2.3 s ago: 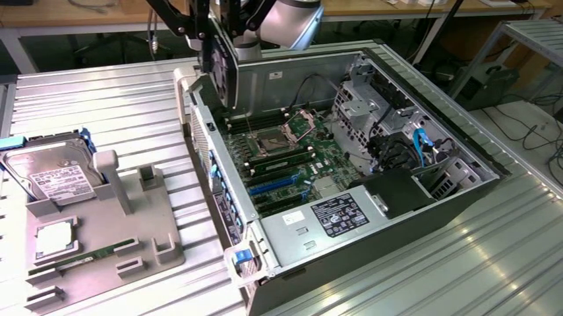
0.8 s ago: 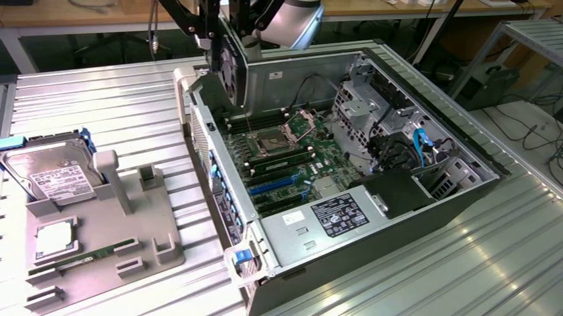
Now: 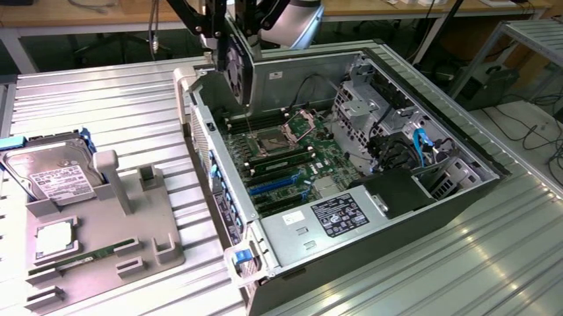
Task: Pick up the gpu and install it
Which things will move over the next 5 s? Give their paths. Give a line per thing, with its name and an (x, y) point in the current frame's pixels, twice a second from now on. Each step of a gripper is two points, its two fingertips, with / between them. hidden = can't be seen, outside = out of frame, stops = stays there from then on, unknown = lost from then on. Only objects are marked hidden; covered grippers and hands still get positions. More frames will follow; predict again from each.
graphics card with black fan: (237, 61) (242, 59) (248, 59) (255, 58) (261, 57) (268, 56) (274, 56) (280, 55) (285, 55) (290, 54) (295, 53)
gripper: (238, 66)/(222, 68) (242, 65)/(226, 67) (248, 65)/(232, 67) (255, 64)/(240, 66) (260, 63)/(245, 65) (265, 63)/(250, 65) (271, 62)/(256, 64) (276, 62)/(261, 63) (282, 61)/(267, 63) (286, 61)/(272, 62) (290, 60)/(277, 62)

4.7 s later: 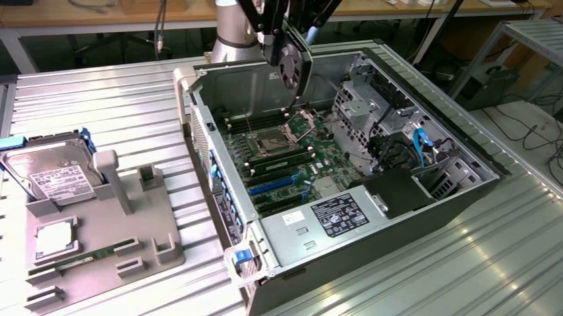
graphics card with black fan: (292, 54) (297, 53) (301, 52) (306, 52) (310, 51) (315, 51) (320, 50) (324, 50) (329, 49) stops
gripper: (287, 61)/(273, 62) (292, 60)/(278, 62) (297, 60)/(283, 61) (301, 59)/(287, 61) (305, 59)/(292, 61) (310, 59)/(297, 60) (314, 59)/(301, 60) (319, 58)/(306, 60) (326, 58)/(314, 59) stops

